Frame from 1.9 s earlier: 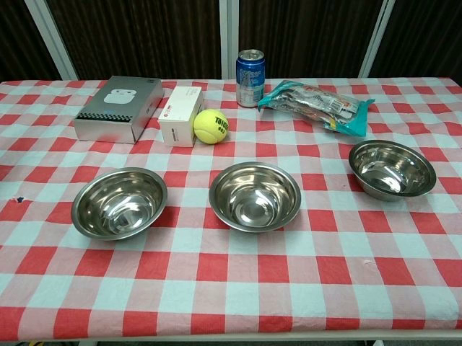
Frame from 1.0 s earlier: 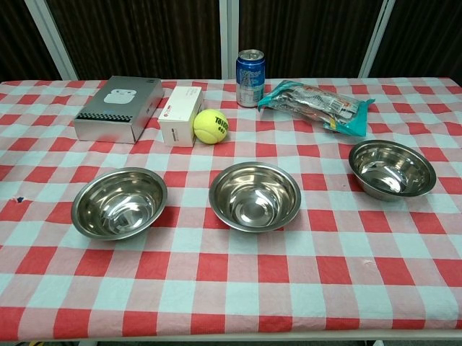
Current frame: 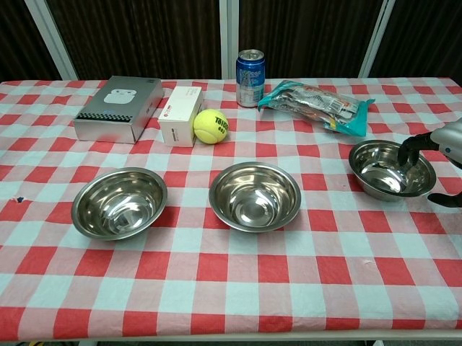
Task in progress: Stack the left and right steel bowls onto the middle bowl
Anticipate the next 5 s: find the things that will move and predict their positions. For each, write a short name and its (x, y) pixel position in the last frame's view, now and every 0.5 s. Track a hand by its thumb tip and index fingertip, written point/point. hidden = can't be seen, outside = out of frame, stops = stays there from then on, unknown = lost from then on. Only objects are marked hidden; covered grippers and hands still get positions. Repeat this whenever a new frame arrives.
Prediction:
steel bowl: (392, 170) (391, 169) (389, 167) (387, 164) (383, 158) (360, 123) (303, 136) (264, 161) (253, 194) (252, 201) (252, 201)
right robot hand: (430, 197)/(401, 164) (412, 198)/(392, 174) (398, 196)/(386, 183) (396, 190)/(391, 183) (395, 175)/(388, 165) (371, 146)/(365, 137) (321, 162)/(314, 153) (286, 189)/(278, 180) (315, 222)/(252, 169) (375, 172)/(299, 94) outside

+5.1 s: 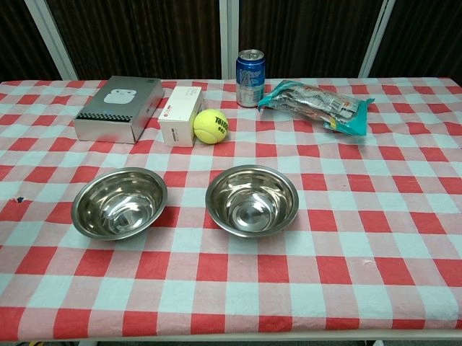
steel bowl: (119, 204) (119, 204) (119, 204) (119, 204) (119, 204) (119, 204) (122, 202) (123, 195) (134, 172) (209, 156) (228, 171)
left robot hand: outside (36, 241)/(90, 196) (61, 246)/(108, 214) (63, 244)/(105, 216) (74, 244)/(108, 222) (85, 239)/(107, 227) (92, 232)/(104, 223) (91, 228)/(92, 221) (103, 212)/(108, 204) (170, 195)/(174, 186) (193, 209)/(197, 200)

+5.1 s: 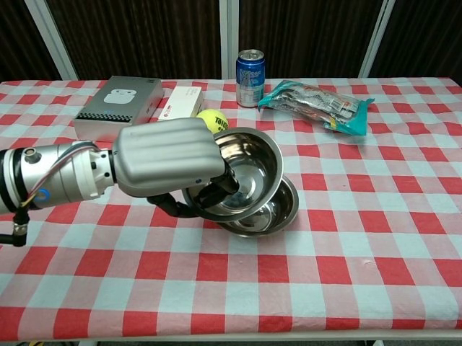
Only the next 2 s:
steel bowl: (232, 174) (233, 185) (249, 195) (251, 199) (253, 201)
left robot hand: (197, 212)/(201, 203) (196, 219)/(200, 210) (210, 226)/(218, 219) (204, 213)/(226, 205) (178, 191)/(216, 171)

